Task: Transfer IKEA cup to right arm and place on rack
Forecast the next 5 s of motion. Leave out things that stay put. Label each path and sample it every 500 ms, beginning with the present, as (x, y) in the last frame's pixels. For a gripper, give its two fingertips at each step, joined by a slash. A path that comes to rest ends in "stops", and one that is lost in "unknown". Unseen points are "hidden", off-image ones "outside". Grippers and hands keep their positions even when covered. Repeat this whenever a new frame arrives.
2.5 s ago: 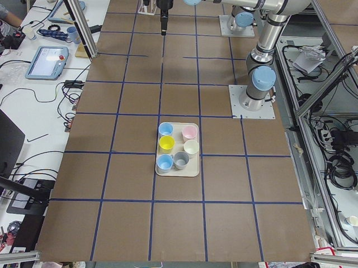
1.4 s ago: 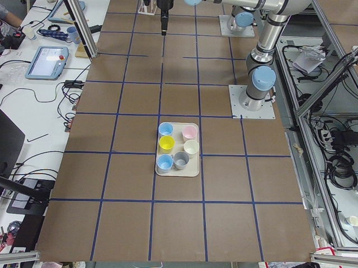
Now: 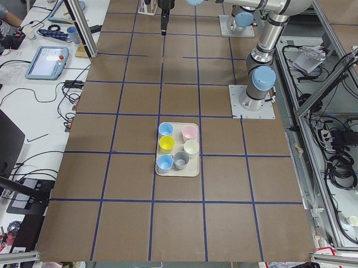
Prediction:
robot's left gripper: (164, 36)/(165, 25) (162, 45)/(163, 33) (159, 82)/(160, 68) (158, 131)/(161, 114) (165, 167)/(167, 148) (175, 174)/(176, 156) (178, 175)/(179, 158) (181, 175)/(182, 161) (181, 170)/(182, 165) (180, 167)/(180, 166) (184, 160)/(184, 160)
robot's right gripper: outside outside outside outside outside outside outside outside outside/(172, 1) outside/(170, 3) outside

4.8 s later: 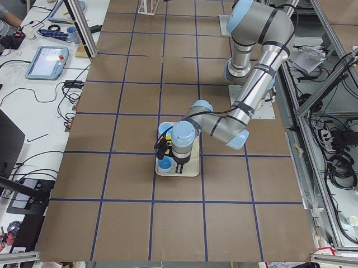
robot's left gripper: (181, 166)/(181, 165) (187, 149)/(187, 148) (176, 105)/(176, 104) (168, 59)/(168, 59) (166, 34)/(166, 33) (161, 16)/(161, 15) (162, 5)/(162, 5) (163, 1)/(163, 0) outside outside (161, 3)/outside
robot's right gripper: outside/(168, 0) outside outside outside outside outside outside outside outside outside outside

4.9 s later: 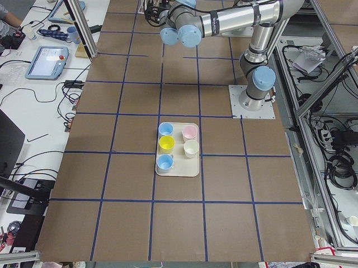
robot's left gripper: (162, 2)/outside (160, 2)/outside (166, 14)/outside (167, 27)/(167, 11) (165, 45)/(165, 29) (163, 58)/(163, 44) (162, 49)/(163, 39) (161, 41)/(161, 30) stops
robot's right gripper: outside outside outside outside outside/(160, 1) (155, 3)/(160, 6) (164, 2)/outside outside outside outside outside

